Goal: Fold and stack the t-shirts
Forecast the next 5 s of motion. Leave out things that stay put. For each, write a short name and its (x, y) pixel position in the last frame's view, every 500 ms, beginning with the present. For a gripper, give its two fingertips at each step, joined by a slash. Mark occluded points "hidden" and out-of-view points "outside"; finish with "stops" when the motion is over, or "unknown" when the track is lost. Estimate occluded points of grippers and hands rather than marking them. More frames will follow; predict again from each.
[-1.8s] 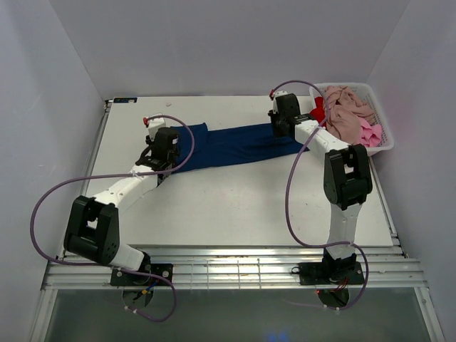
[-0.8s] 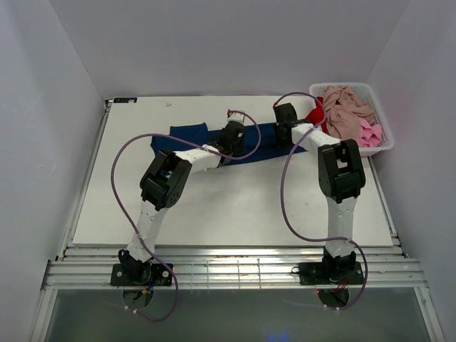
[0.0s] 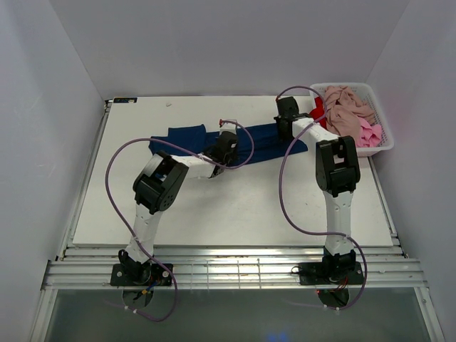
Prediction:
navy blue t-shirt: (224, 148) (224, 148) (224, 148) (224, 148) (224, 148) (224, 148) (221, 150) (218, 153) (218, 170) (228, 189) (231, 197)
robot's left gripper: (232, 151)/(232, 151) (240, 154)/(240, 154) (248, 155)/(248, 155) (253, 153)/(253, 153) (254, 156)/(254, 156) (252, 157)/(252, 157) (249, 160)/(249, 160) (245, 165)/(245, 165) (241, 191)/(241, 191) (238, 218)/(239, 219) (181, 203)/(182, 202)
robot's right gripper: (287, 138)/(287, 137) (285, 131)/(285, 131) (288, 121)/(288, 121) (283, 141)/(283, 141) (280, 144)/(280, 143) (278, 144)/(278, 144) (277, 136)/(277, 135) (278, 121)/(279, 121) (286, 134)/(288, 134) (276, 160)/(278, 160) (276, 186)/(277, 186)

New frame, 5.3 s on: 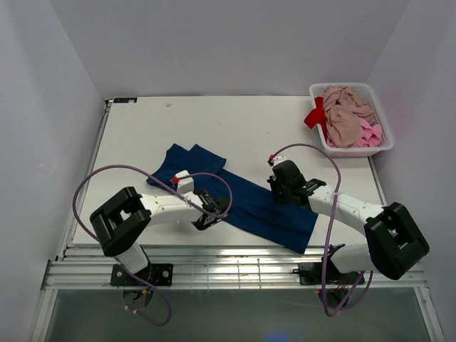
navy blue t-shirt: (231, 197) (231, 197) (230, 197) (227, 194) (232, 186) (234, 182) (239, 175) (241, 166) stops
robot's left gripper: (176, 201)/(176, 201) (181, 191)/(181, 191) (187, 182)/(187, 182) (180, 183)/(180, 183) (195, 163)/(195, 163) (213, 141)/(213, 141) (226, 123)/(226, 123) (226, 118)/(226, 118) (211, 97)/(227, 98) (204, 199)/(219, 200) (199, 212)/(214, 210)
robot's right gripper: (275, 198)/(275, 197) (274, 203)/(275, 203) (273, 201)/(274, 201) (271, 200)/(271, 200) (258, 208)/(258, 208) (242, 214)/(242, 214) (243, 208)/(244, 208) (253, 198)/(256, 198) (256, 182)/(265, 180) (236, 216)/(244, 211) (233, 222)/(241, 218)

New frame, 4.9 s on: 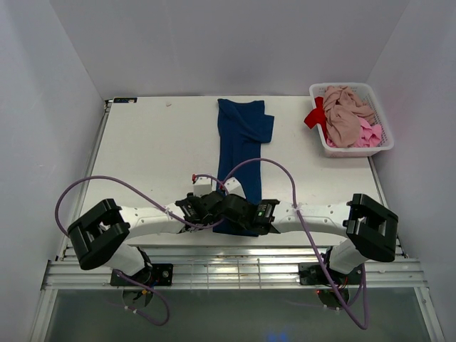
robot's left gripper: (201, 211)/(216, 210) (193, 216)/(208, 213) (166, 223)/(182, 217) (162, 225)/(178, 218) (170, 201)/(185, 196) (189, 188)/(203, 189) (206, 204)/(215, 207) (211, 217)/(220, 221) (212, 222)/(222, 226) stops
robot's right gripper: (232, 221)/(240, 217) (236, 229)/(244, 224) (224, 238)/(231, 232) (222, 224)/(231, 218) (232, 214)/(242, 209) (229, 221)/(238, 216) (234, 221)/(234, 220) (240, 222)/(241, 221) (247, 222)/(250, 222) (253, 227)/(257, 226) (252, 226)/(262, 223)

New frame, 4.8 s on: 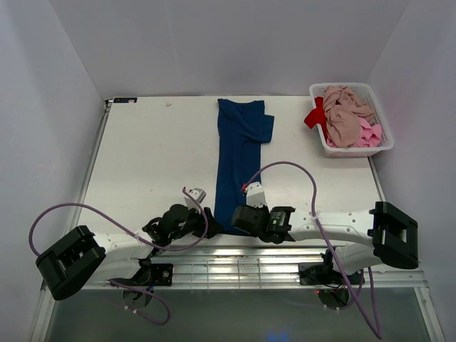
navy blue t-shirt: (241, 165) (241, 165) (241, 165) (241, 165) (241, 165) (241, 168) (241, 161) (241, 153) (241, 148) (241, 143) (241, 140)
robot's left gripper: (213, 222)/(223, 226) (215, 221)/(225, 225) (215, 221)/(225, 225) (214, 222)/(224, 226) (214, 222)/(223, 225) (219, 229)/(220, 230) (223, 210)/(224, 210) (221, 177)/(222, 177) (223, 151)/(224, 151) (223, 149)/(224, 149) (214, 124)/(228, 125)
robot's right gripper: (252, 223)/(257, 222) (256, 231)/(268, 228) (250, 223)/(263, 221) (252, 227)/(265, 225) (253, 228)/(261, 227) (257, 231)/(258, 231) (256, 210)/(256, 210) (259, 177)/(260, 177) (255, 156)/(256, 156) (257, 148)/(257, 148) (257, 129)/(267, 127)

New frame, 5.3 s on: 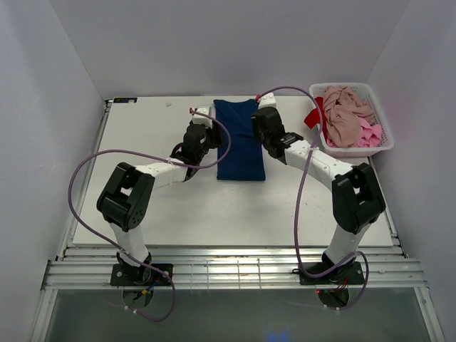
navy blue t-shirt: (241, 140) (241, 140) (241, 140) (241, 140) (243, 145) (247, 177) (248, 187) (249, 173) (249, 165) (249, 159) (249, 158)
robot's left gripper: (210, 132)/(224, 132) (213, 165)/(228, 164) (216, 167)/(231, 165) (217, 171)/(231, 169) (228, 176)/(228, 176) (236, 216)/(237, 216) (219, 221)/(219, 221) (220, 193)/(221, 192) (226, 167)/(227, 168) (226, 156)/(227, 156) (216, 129)/(236, 128)
robot's right gripper: (259, 131)/(270, 129) (256, 164)/(268, 161) (254, 171)/(266, 169) (254, 171)/(266, 170) (257, 175)/(258, 175) (259, 217)/(260, 216) (259, 215)/(260, 215) (265, 193)/(266, 193) (265, 167)/(266, 166) (264, 157)/(265, 157) (266, 135)/(280, 133)

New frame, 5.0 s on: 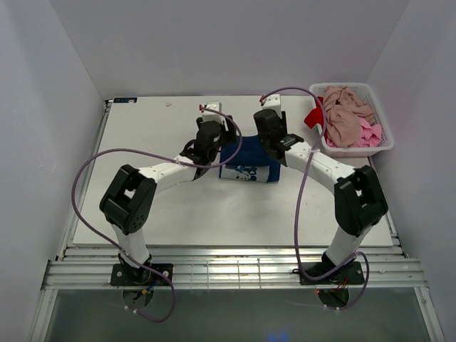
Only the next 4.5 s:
robot's left gripper: (216, 128)/(235, 127) (236, 167)/(236, 167) (241, 171)/(241, 171) (239, 174)/(239, 174) (238, 176)/(238, 176) (238, 181)/(238, 181) (239, 182)/(239, 182) (219, 158)/(236, 157) (210, 157)/(225, 155) (215, 163)/(229, 161)
robot's right gripper: (268, 131)/(280, 130) (254, 158)/(254, 158) (249, 162)/(249, 162) (248, 170)/(248, 170) (245, 172)/(246, 171) (245, 143)/(246, 143) (259, 138)/(260, 138) (255, 153)/(257, 153) (251, 160)/(252, 160) (250, 159)/(251, 159)

